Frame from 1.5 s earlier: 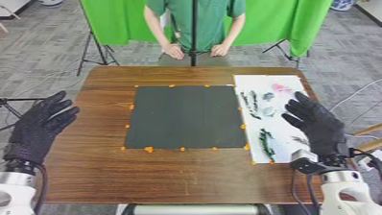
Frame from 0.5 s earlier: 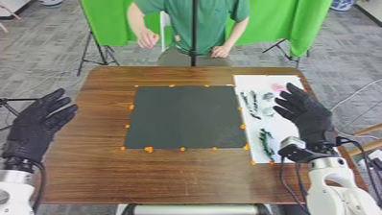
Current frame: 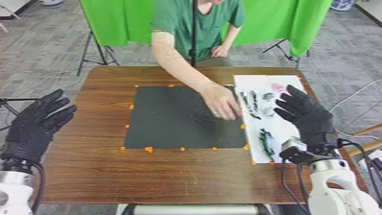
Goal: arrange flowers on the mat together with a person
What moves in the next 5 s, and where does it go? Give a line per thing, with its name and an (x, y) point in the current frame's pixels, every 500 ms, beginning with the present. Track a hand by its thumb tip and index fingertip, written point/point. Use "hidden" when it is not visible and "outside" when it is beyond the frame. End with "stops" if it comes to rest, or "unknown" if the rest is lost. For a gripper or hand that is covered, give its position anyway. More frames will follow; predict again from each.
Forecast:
green leafy sprig: (266, 143) (220, 138) (174, 133) (147, 130) (149, 131) stops
right black-gloved robot hand: (275, 109)/(276, 102) (274, 109)/(276, 101) (274, 109)/(275, 101) (274, 109)/(276, 101) (275, 109)/(277, 101) (277, 109)/(278, 101) (277, 109)/(278, 101) (276, 109)/(278, 102) (293, 121)/(291, 110) (317, 131)/(317, 124) (317, 135)/(333, 134)
human hand on the left: (239, 108)/(240, 116) (206, 114)/(204, 119) (173, 120)/(168, 122) (154, 123)/(146, 125) (158, 124)/(146, 127) (161, 125)/(145, 129) (155, 99)/(133, 105) (173, 53)/(167, 61) (180, 46)/(180, 53) stops

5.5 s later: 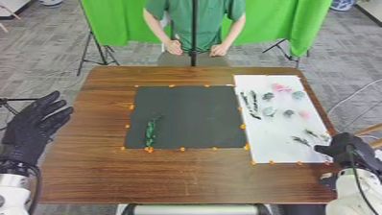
thin three-branched sprig: (312, 143) (316, 142) (318, 142) (318, 142) (317, 142) (300, 137) (237, 124) (194, 117) (184, 121) (175, 137) (175, 137)
left black-gloved robot hand: (69, 118)/(73, 109) (69, 118)/(73, 109) (69, 118)/(73, 109) (69, 118)/(73, 110) (69, 118)/(73, 110) (70, 118)/(73, 111) (71, 119)/(75, 111) (73, 120)/(77, 112) (75, 121)/(79, 112) stops
right black-gloved robot hand: (315, 148)/(330, 143) (314, 148)/(327, 143) (315, 141)/(328, 138) (316, 138)/(334, 138) (312, 144)/(328, 144) (302, 140)/(310, 137) (240, 127)/(247, 122) (200, 122)/(203, 115) (191, 126)/(189, 118) (186, 128)/(181, 121) (192, 126)/(183, 118)

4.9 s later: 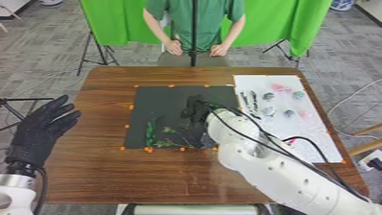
right black-gloved robot hand: (192, 122)/(182, 114) (189, 142)/(185, 135) (190, 150)/(180, 140) (186, 128)/(178, 121) (172, 134)/(164, 125) (167, 145)/(158, 135) (167, 142)/(159, 130) (167, 139)/(160, 126) (167, 137)/(160, 122) (167, 117)/(156, 109) (236, 80)/(236, 70)

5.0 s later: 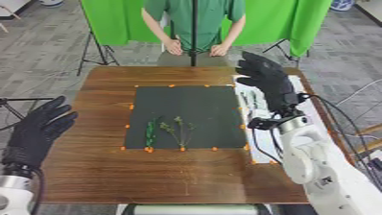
dark forked sprig: (251, 105) (251, 105) (251, 105) (251, 105) (251, 105) (232, 118) (217, 129) (213, 130) stops
right black-gloved robot hand: (236, 80)/(236, 70) (275, 110)/(274, 102) (276, 121)/(275, 113) (276, 121)/(275, 113) (276, 120)/(274, 112) (275, 119)/(273, 112) (274, 119)/(272, 112) (272, 119)/(271, 111) (272, 118)/(271, 110) (273, 113)/(272, 105) (270, 112)/(271, 100)
human hand on the left: (180, 46)/(180, 54) (177, 46)/(177, 54) (173, 54)/(171, 60) (222, 81)/(218, 86) (247, 97)/(244, 102) (231, 110)/(227, 115) (215, 122)/(210, 125) (199, 90)/(194, 97) (172, 46)/(168, 54) (172, 44)/(170, 50) (179, 46)/(177, 52)

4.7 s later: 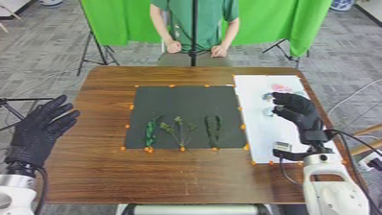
pale blue flower: (269, 112) (269, 112) (269, 112) (269, 112) (270, 111) (270, 111) (258, 108) (204, 97) (141, 107) (123, 123) (131, 134)
left black-gloved robot hand: (76, 121)/(79, 112) (76, 121)/(79, 112) (76, 121)/(79, 112) (76, 121)/(79, 112) (75, 121)/(79, 112) (75, 121)/(79, 112) (69, 120)/(73, 111) (52, 117)/(57, 109) (50, 114)/(56, 106) (57, 112)/(63, 103) (61, 110)/(66, 102)
right black-gloved robot hand: (273, 111)/(273, 101) (268, 113)/(269, 100) (263, 115)/(266, 100) (265, 118)/(267, 104) (268, 118)/(265, 105) (269, 118)/(266, 107) (256, 114)/(255, 105) (206, 103)/(199, 95) (145, 112)/(134, 105) (125, 128)/(115, 122) (131, 139)/(121, 132)

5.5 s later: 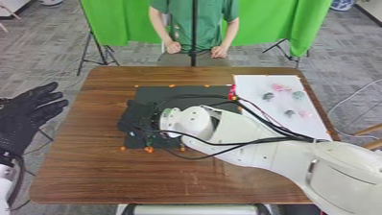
pale blue flower: (133, 133) (135, 130) (139, 129) stops
small grey-blue flower: (289, 113) (289, 113) (289, 113) hidden hidden hidden hidden (273, 110) (211, 94) (186, 103) (160, 111)
left black-gloved robot hand: (63, 110)/(68, 102) (63, 110)/(68, 102) (62, 111)/(68, 103) (63, 115)/(67, 107) (63, 120)/(67, 112) (67, 121)/(72, 113) (72, 122)/(77, 114) (75, 123)/(79, 115) stops
right black-gloved robot hand: (131, 139)/(121, 128) (133, 135)/(122, 123) (133, 130)/(124, 120) (184, 103)/(179, 94) (249, 70)/(247, 61) (270, 93)/(270, 84) (279, 121)/(280, 112) (283, 119)/(284, 110) stops
human hand on the left: (180, 46)/(177, 52) (180, 46)/(177, 52) (180, 46)/(177, 52) (168, 46)/(166, 52) (153, 45)/(151, 53) (217, 70)/(215, 79) (284, 99)/(283, 108) (273, 105)/(270, 112) (218, 87)/(213, 92) (192, 93)/(186, 99) (165, 100)/(158, 106)

